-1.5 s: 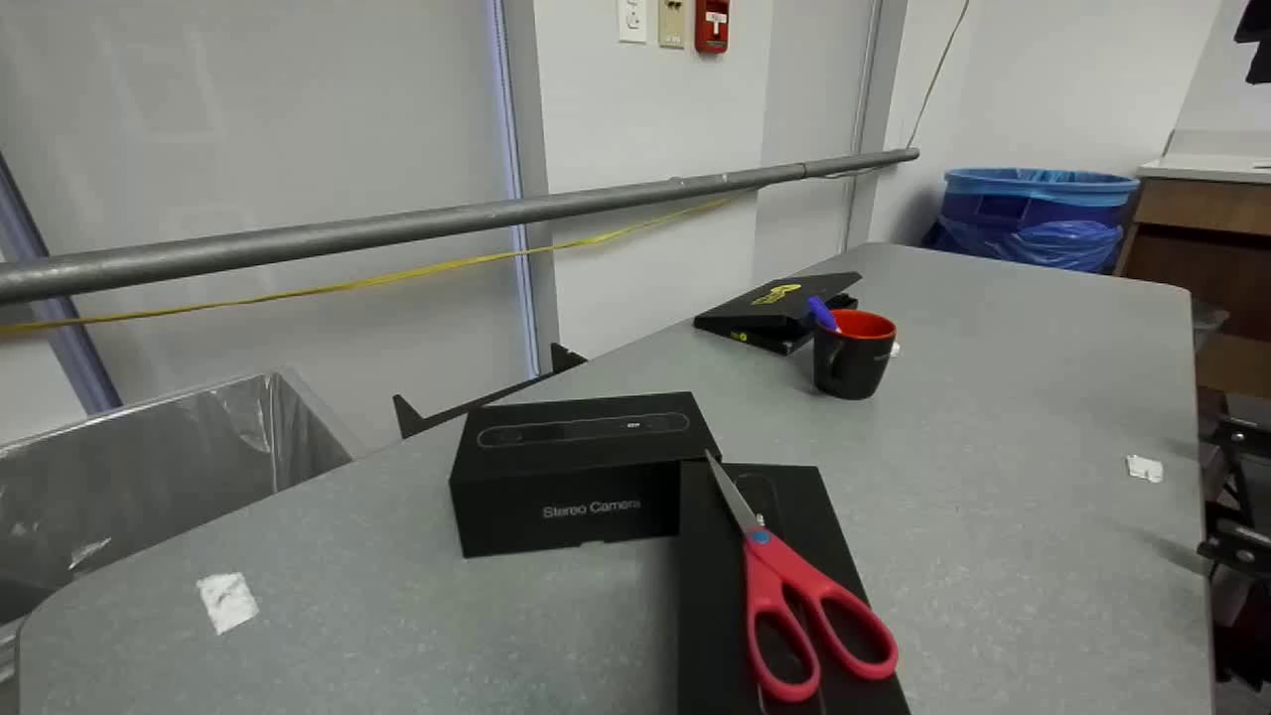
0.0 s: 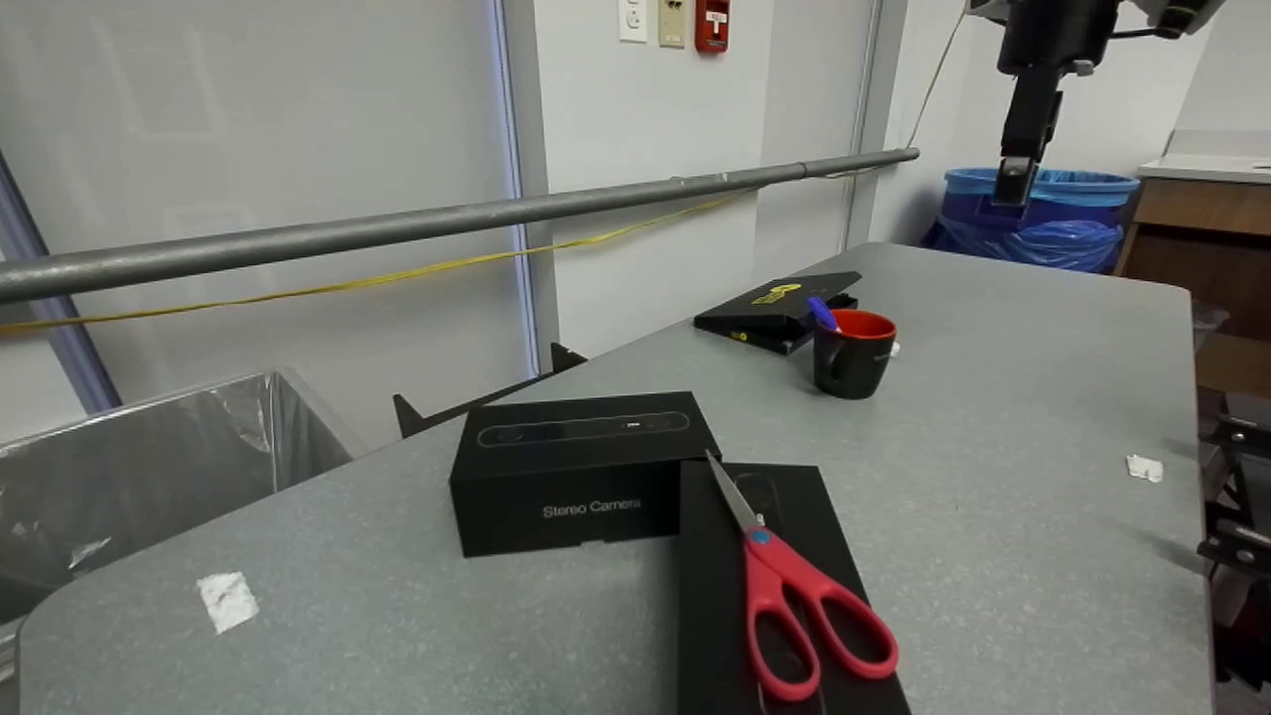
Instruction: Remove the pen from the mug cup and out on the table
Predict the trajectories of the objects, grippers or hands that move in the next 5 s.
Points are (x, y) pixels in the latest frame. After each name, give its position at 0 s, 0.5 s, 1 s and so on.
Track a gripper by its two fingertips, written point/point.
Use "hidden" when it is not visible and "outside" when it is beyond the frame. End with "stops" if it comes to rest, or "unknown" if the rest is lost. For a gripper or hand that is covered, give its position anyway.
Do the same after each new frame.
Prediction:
white marker pen with blue cap: (842, 342) (842, 342) (842, 342) (842, 342) (842, 342) (842, 342) (842, 342) (842, 344) (843, 328) (871, 312) (916, 296)
black robot gripper: (1005, 209)/(1021, 203) (935, 240)/(956, 231) (865, 272)/(890, 259) (849, 291)/(874, 275) (842, 308)/(866, 290) (829, 323)/(851, 305) (818, 323)/(836, 309) (809, 320)/(821, 310) (804, 293)/(815, 286) (825, 270)/(835, 264) (862, 250)/(872, 244)

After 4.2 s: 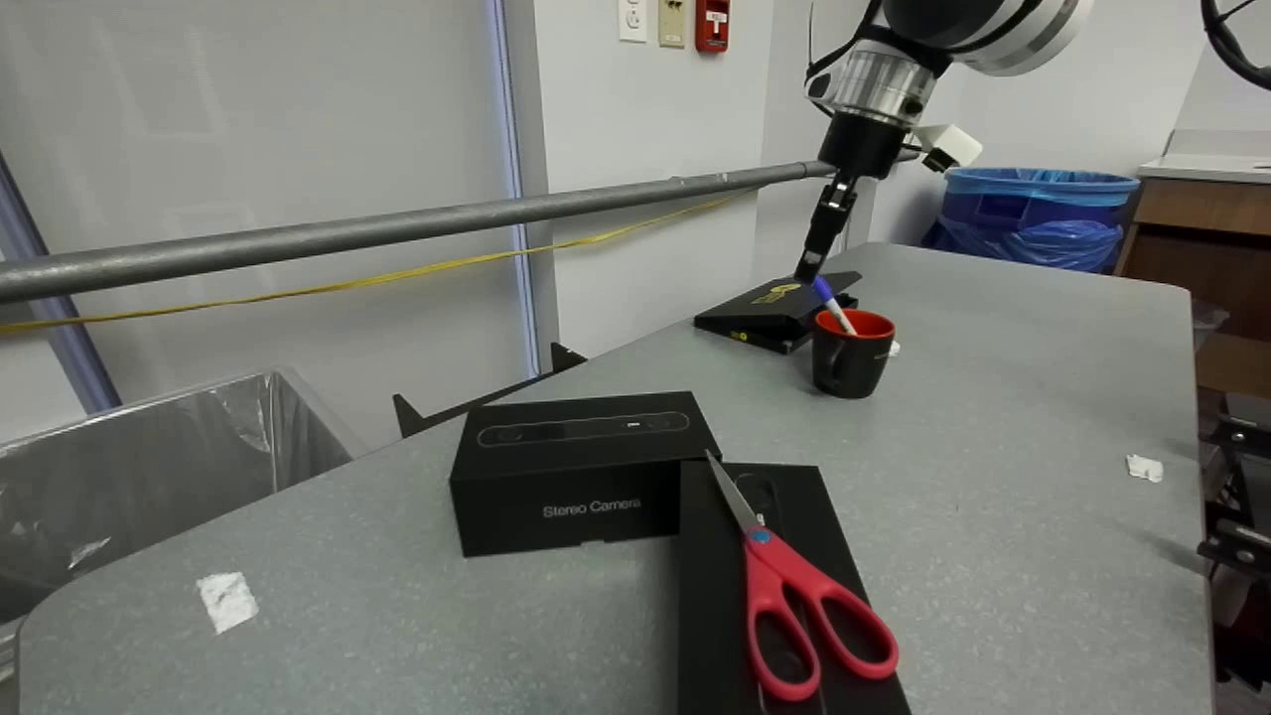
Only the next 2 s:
white marker pen with blue cap: (844, 322) (889, 306) (933, 356) (949, 450) (939, 469)
black robot gripper: (802, 282)/(812, 276) (840, 262)/(849, 256) (876, 317)/(882, 308) (888, 425)/(884, 409) (882, 451)/(870, 429)

